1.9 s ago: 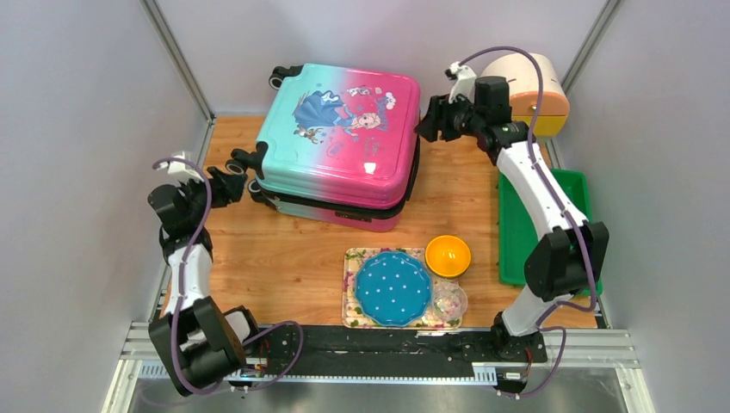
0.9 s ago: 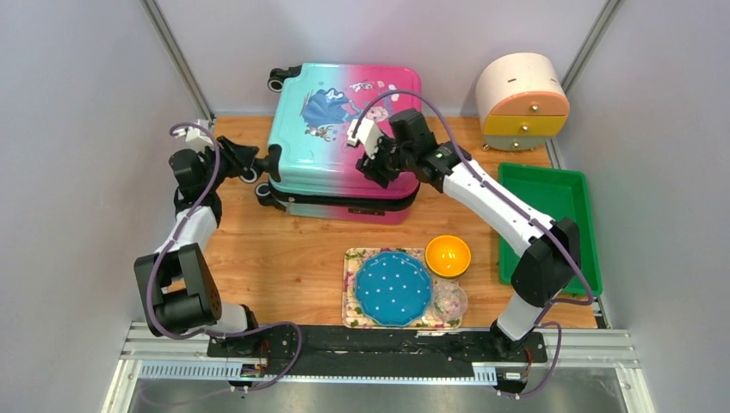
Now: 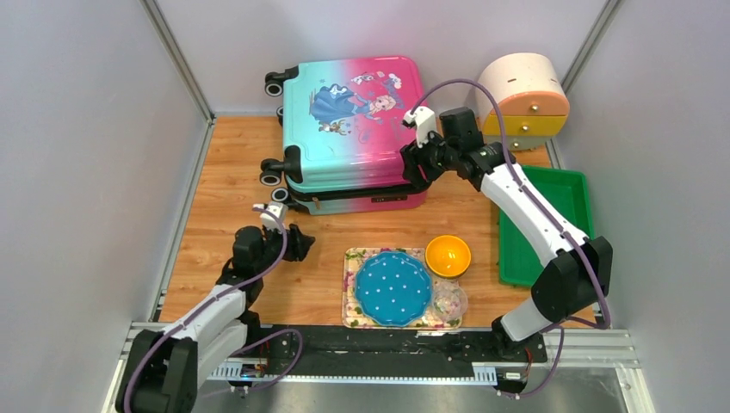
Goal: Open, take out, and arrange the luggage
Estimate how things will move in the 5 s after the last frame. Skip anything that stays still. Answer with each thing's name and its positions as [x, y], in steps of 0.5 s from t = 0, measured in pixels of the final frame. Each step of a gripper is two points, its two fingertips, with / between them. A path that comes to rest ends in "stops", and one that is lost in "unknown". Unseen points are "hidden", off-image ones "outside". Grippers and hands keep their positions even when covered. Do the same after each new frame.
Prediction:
robot's left gripper: [299, 233]/[313, 237] [301, 206]/[319, 207] [306, 203]/[316, 203] [310, 210]/[310, 210] [300, 210]/[300, 210] [299, 210]/[299, 210] [281, 200]/[281, 200] [277, 207]/[285, 205] [289, 211]/[309, 212] [297, 195]/[298, 195] [282, 201]/[282, 201]
robot's right gripper: [405, 176]/[420, 164] [431, 176]/[448, 168] [433, 175]/[450, 168] [420, 179]/[436, 170] [409, 182]/[423, 169] [397, 185]/[410, 167] [389, 187]/[399, 166] stops

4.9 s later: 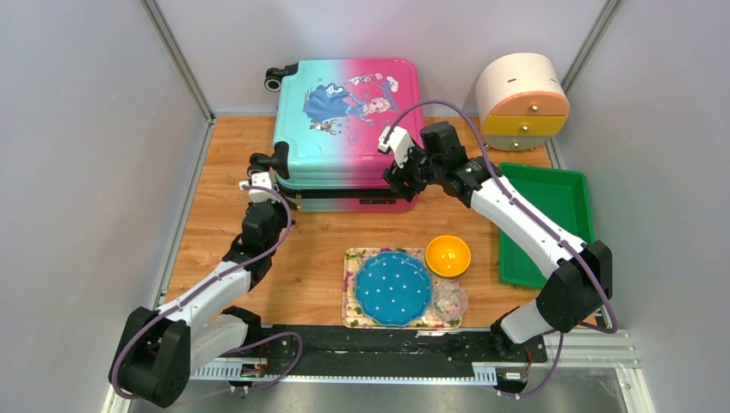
robot's left gripper: [283, 199]/[283, 199] [294, 209]/[301, 209] [302, 211]/[306, 212] [300, 206]/[304, 206] [300, 204]/[300, 204] [288, 207]/[288, 207] [268, 199]/[268, 199] [250, 178]/[250, 178] [264, 191]/[278, 197] [270, 190]/[281, 197] [278, 192]/[283, 195]

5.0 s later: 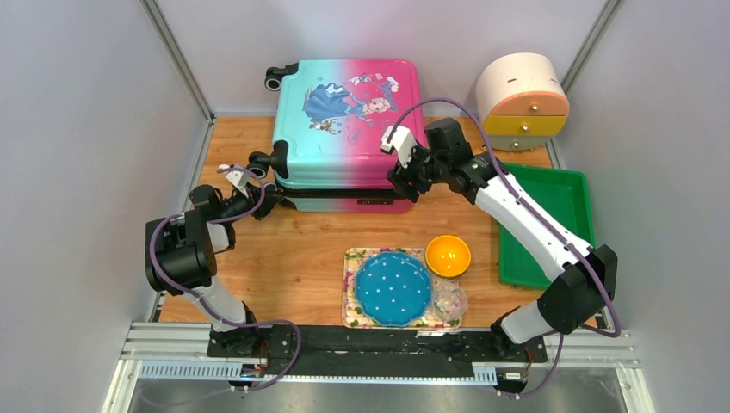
pink and teal suitcase: [347, 136] [346, 136] [343, 136] [342, 136] [355, 135] [371, 138] [380, 141] stops
robot's left gripper: [280, 193]/[283, 195] [274, 190]/[274, 190] [267, 183]/[267, 183] [264, 170]/[264, 170] [275, 171]/[275, 171] [327, 196]/[327, 196] [330, 198]/[330, 198] [330, 198]/[330, 198] [329, 199]/[329, 199] [324, 188]/[324, 188] [296, 173]/[296, 173]
robot's right gripper: [396, 190]/[406, 170] [393, 189]/[403, 170] [360, 176]/[370, 153] [361, 170]/[367, 156] [386, 161]/[392, 151] [416, 163]/[429, 145] [355, 199]/[355, 172] [335, 213]/[328, 186] [337, 213]/[330, 197] [352, 217]/[343, 201] [362, 213]/[353, 198]

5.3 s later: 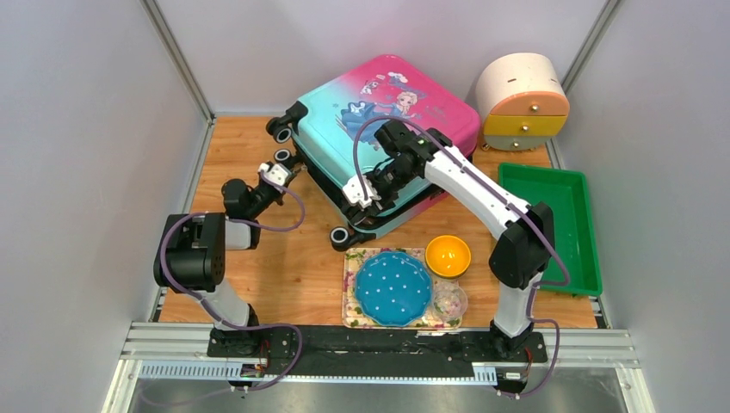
pink and teal suitcase: [382, 144] [382, 146] [383, 144] [383, 144] [383, 144] [383, 144] [383, 144] [377, 142] [373, 141] [374, 144] [364, 144]
robot's left gripper: [291, 172]/[291, 172] [275, 159]/[275, 159] [278, 139]/[278, 139] [280, 131]/[280, 131] [259, 119]/[264, 121] [249, 107]/[263, 111] [276, 117]/[288, 121] [271, 132]/[282, 136] [261, 122]/[272, 126] [276, 137]/[282, 143] [275, 156]/[280, 161]
robot's right gripper: [369, 214]/[359, 199] [388, 218]/[378, 203] [389, 214]/[379, 199] [389, 214]/[379, 199] [392, 217]/[382, 197] [409, 186]/[420, 161] [473, 178]/[475, 178] [448, 178]/[450, 179] [454, 165]/[458, 165] [459, 171]/[464, 171] [454, 162]/[459, 163]

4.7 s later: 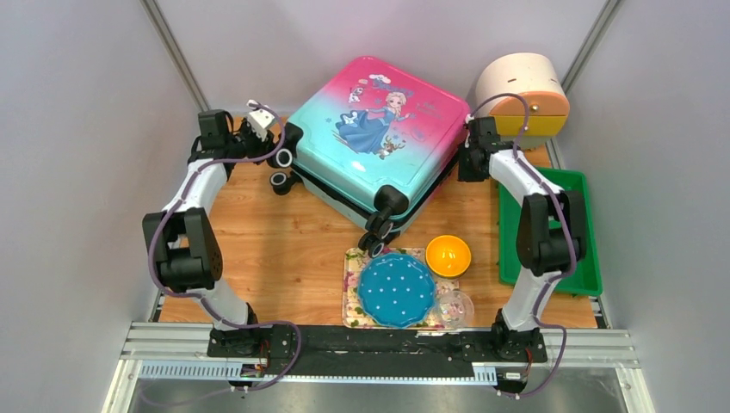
pink and teal suitcase: [375, 145] [356, 143] [328, 139] [353, 140] [364, 140] stops
robot's left gripper: [274, 142]/[279, 147] [268, 165]/[275, 170] [236, 156]/[245, 160] [272, 172]/[278, 176] [276, 179]/[292, 186] [271, 198]/[284, 208] [290, 204]/[300, 216] [296, 212]/[305, 224] [311, 210]/[317, 221] [313, 209]/[314, 211] [306, 199]/[306, 199]
robot's right gripper: [460, 179]/[465, 179] [447, 156]/[452, 156] [407, 144]/[416, 142] [427, 139]/[451, 134] [440, 181]/[465, 170] [438, 182]/[462, 170] [439, 195]/[464, 181] [448, 191]/[462, 185] stops

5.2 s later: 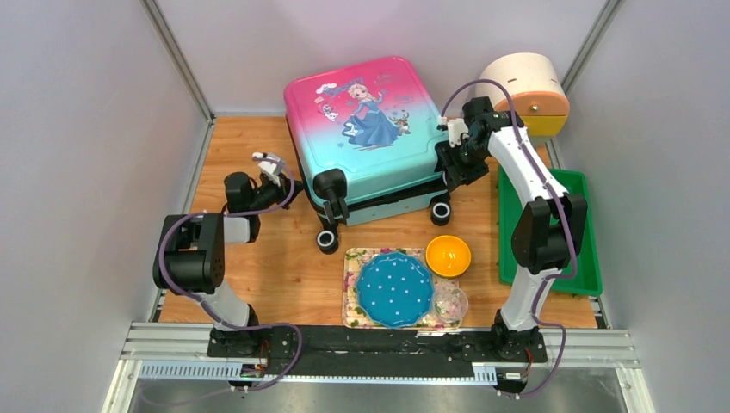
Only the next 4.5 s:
pink and teal suitcase: [368, 141] [368, 136] [365, 136] [365, 136] [364, 138] [323, 143] [286, 142] stops
robot's left gripper: [302, 184]/[302, 184] [298, 169]/[298, 169] [250, 152]/[270, 157] [290, 168]/[312, 174] [295, 177]/[298, 177] [253, 193]/[256, 193] [214, 194]/[218, 194] [200, 176]/[219, 176] [235, 128]/[263, 132] [330, 200]/[352, 203]
robot's right gripper: [452, 189]/[465, 184] [438, 191]/[451, 187] [429, 194]/[448, 185] [457, 145]/[477, 145] [438, 165]/[450, 164] [400, 164]/[411, 163] [360, 178]/[370, 177] [359, 180]/[372, 179] [376, 159]/[394, 158] [391, 154]/[410, 152]

